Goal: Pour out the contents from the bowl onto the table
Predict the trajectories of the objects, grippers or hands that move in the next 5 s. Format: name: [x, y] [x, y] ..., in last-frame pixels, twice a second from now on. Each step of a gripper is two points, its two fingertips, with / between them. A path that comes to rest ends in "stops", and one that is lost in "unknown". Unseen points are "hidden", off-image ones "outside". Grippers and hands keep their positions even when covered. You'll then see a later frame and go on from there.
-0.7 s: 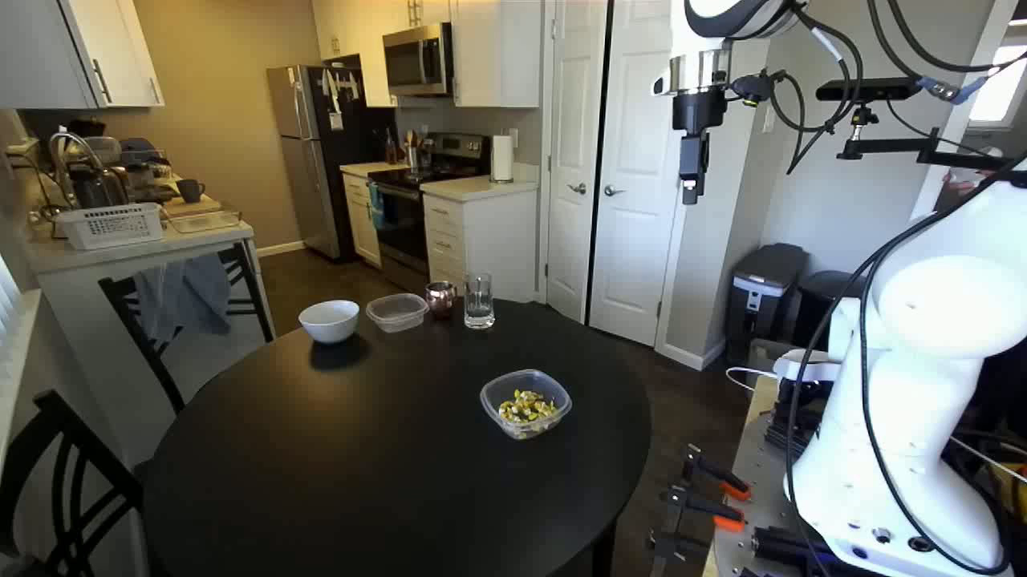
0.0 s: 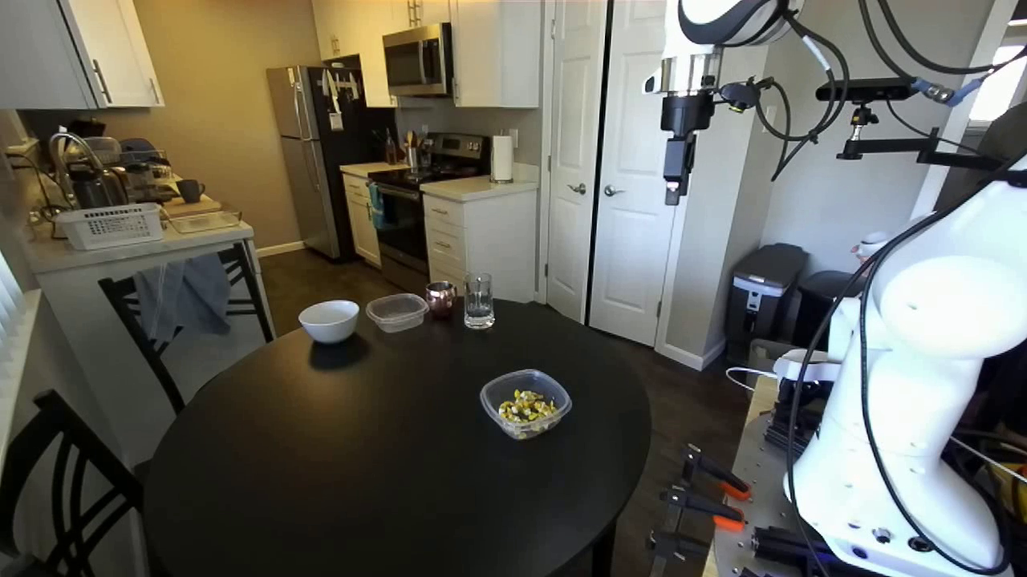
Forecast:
black robot gripper: [671, 205]/[682, 196] [619, 252]/[635, 238] [574, 293]/[593, 275] [570, 302]/[589, 285] [552, 320]/[573, 302] [513, 363]/[531, 343] [502, 374]/[519, 351] [499, 372]/[515, 350] [506, 363]/[518, 343] [531, 362]/[534, 343] [526, 381]/[526, 362]

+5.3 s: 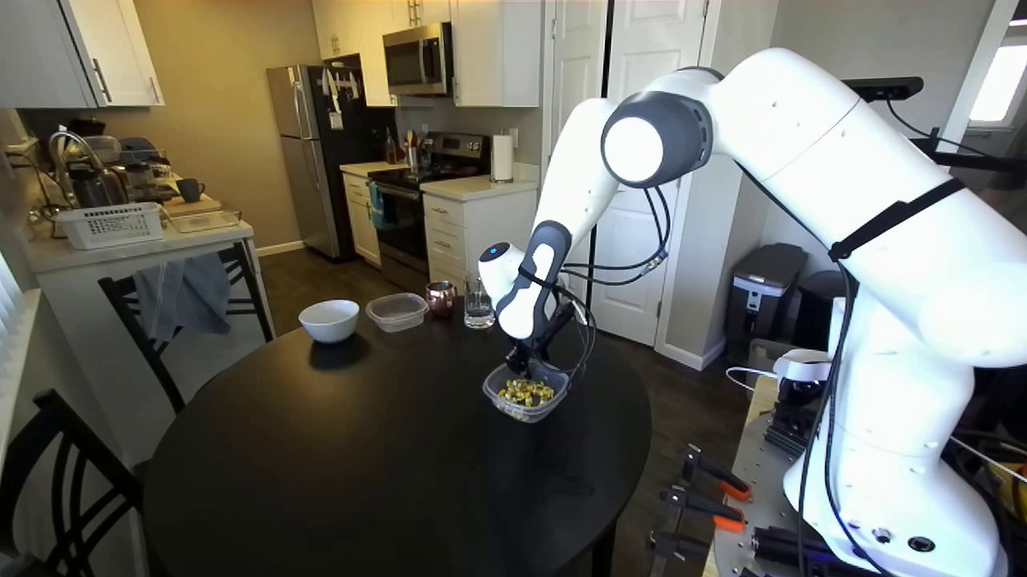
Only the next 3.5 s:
clear plastic bowl: [526, 391] [514, 380] [491, 364] [472, 352] [453, 340] [437, 328] [432, 315] [428, 302]
yellow wrapped candies: [525, 394] [512, 384] [491, 369] [473, 366] [454, 363] [437, 364] [427, 379] [416, 394]
black robot gripper: [522, 375]/[522, 367] [514, 363]/[514, 358] [493, 343]/[494, 338] [478, 334]/[480, 330] [464, 326]/[466, 322] [451, 317]/[453, 314] [445, 307]/[448, 305] [439, 298]/[442, 296]

